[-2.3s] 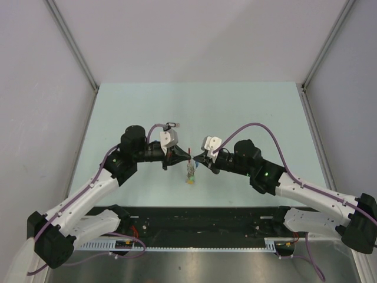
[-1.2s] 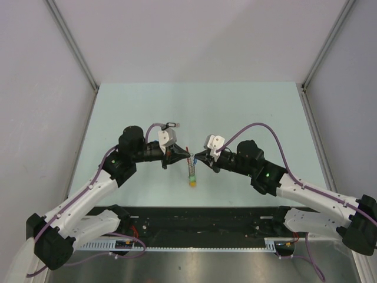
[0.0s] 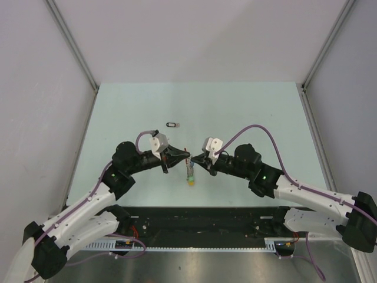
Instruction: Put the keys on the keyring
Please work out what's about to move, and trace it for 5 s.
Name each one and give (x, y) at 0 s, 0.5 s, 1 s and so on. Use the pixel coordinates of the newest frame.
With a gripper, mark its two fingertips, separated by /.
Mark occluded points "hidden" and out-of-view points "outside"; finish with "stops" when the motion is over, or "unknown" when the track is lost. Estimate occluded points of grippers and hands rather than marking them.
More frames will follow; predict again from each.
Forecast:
red-handled metal keyring with tagged keys: (189, 167) (194, 175) (195, 176) (196, 176) (195, 176) (195, 175) (194, 174) (196, 177) stops
key with solid blue tag: (192, 162) (198, 165) (201, 166) (201, 168) (201, 168) (200, 166) (199, 164) (201, 166) stops
robot's left gripper: (190, 154)/(190, 154) (185, 148)/(190, 159) (189, 155)/(190, 165) (194, 160)/(194, 165) (195, 162)/(195, 166) (196, 164)/(196, 164) (192, 157)/(192, 157) (191, 152)/(192, 156) (193, 153)/(194, 165) (195, 160)/(195, 166) (196, 162)/(196, 165)

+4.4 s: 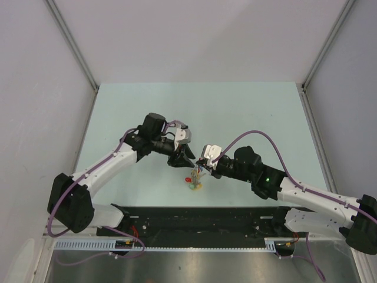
red-handled metal keyring with tagged keys: (196, 176) (196, 176) (195, 176) (195, 174) (194, 173) (193, 170) (192, 168) (195, 171) stops
key with solid blue tag: (200, 167) (200, 168) (200, 167) (200, 165) (200, 163) (198, 162) (196, 160) (198, 162) stops
robot's left gripper: (195, 159)/(195, 166) (196, 162)/(196, 165) (197, 164)/(197, 164) (196, 158)/(196, 158) (196, 157)/(196, 157) (196, 157)/(196, 157) (195, 155)/(195, 155) (192, 154)/(194, 162) (193, 152)/(195, 162) (196, 153)/(198, 157) (197, 158)/(199, 161)

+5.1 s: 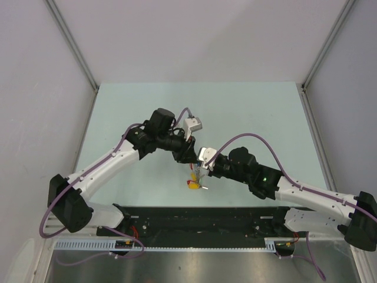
red-handled metal keyring with tagged keys: (194, 173) (194, 174) (194, 174) (194, 173) (194, 173) (191, 171) (187, 167) (198, 171) (215, 174) (219, 175) (216, 175)
key with solid blue tag: (199, 164) (199, 164) (198, 164) (197, 163) (197, 163) (197, 161) (197, 157) (208, 161) (235, 176) (241, 179) (239, 179)
robot's left gripper: (197, 159)/(199, 162) (196, 163)/(197, 164) (197, 162)/(197, 162) (195, 160)/(195, 160) (195, 158)/(195, 158) (193, 153)/(193, 153) (195, 148)/(195, 148) (188, 142)/(193, 150) (185, 142)/(194, 156) (170, 139)/(184, 153) (162, 139)/(178, 153)
robot's right gripper: (200, 161)/(200, 161) (200, 161)/(200, 161) (201, 160)/(201, 160) (200, 160)/(200, 160) (198, 161)/(198, 161) (195, 160)/(195, 160) (193, 155)/(193, 155) (199, 153)/(199, 153) (207, 151)/(207, 149) (236, 163)/(245, 162) (229, 175)/(235, 174)

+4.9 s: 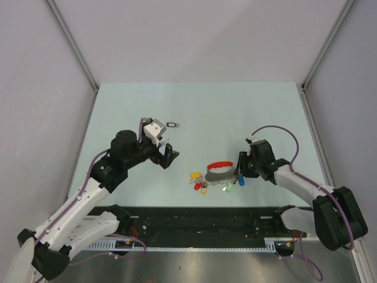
red-handled metal keyring with tagged keys: (219, 175) (201, 173) (201, 173) (201, 173) (200, 173) (200, 173) stops
key with solid blue tag: (241, 179) (229, 177) (228, 177) (229, 177) (228, 178) (226, 178) (223, 178) stops
robot's left gripper: (163, 138)/(178, 152) (161, 139)/(177, 153) (160, 139)/(176, 153) (160, 140)/(176, 154) (163, 142)/(178, 156) (181, 152)/(194, 161) (207, 165)/(215, 170) (214, 168)/(219, 171) (215, 169)/(219, 171) (211, 171)/(216, 174) (215, 172)/(219, 176)
robot's right gripper: (234, 173)/(241, 173) (208, 176)/(215, 173) (226, 168)/(234, 165) (222, 173)/(225, 172) (222, 173)/(222, 173) (220, 172)/(220, 172) (219, 173)/(219, 173) stops

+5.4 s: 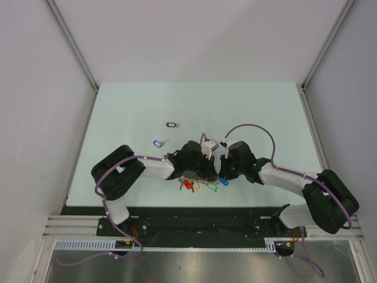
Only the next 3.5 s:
red-handled metal keyring with tagged keys: (197, 174) (196, 173) (194, 171) (194, 171) (199, 168) (206, 165) (213, 162) (214, 162)
key with solid blue tag: (223, 181) (216, 175) (211, 173) (214, 169) (222, 165) (231, 161) (240, 158) (241, 157)
robot's left gripper: (217, 175)/(217, 175) (214, 171)/(214, 171) (207, 166)/(207, 166) (206, 163)/(206, 163) (181, 139)/(197, 145) (135, 133)/(155, 132) (114, 136)/(137, 135) (90, 142)/(114, 137)
robot's right gripper: (219, 175)/(219, 175) (218, 172)/(218, 172) (211, 171)/(211, 171) (210, 168)/(210, 168) (226, 151)/(226, 151) (245, 147)/(247, 147) (254, 137)/(274, 141) (280, 132)/(303, 137)

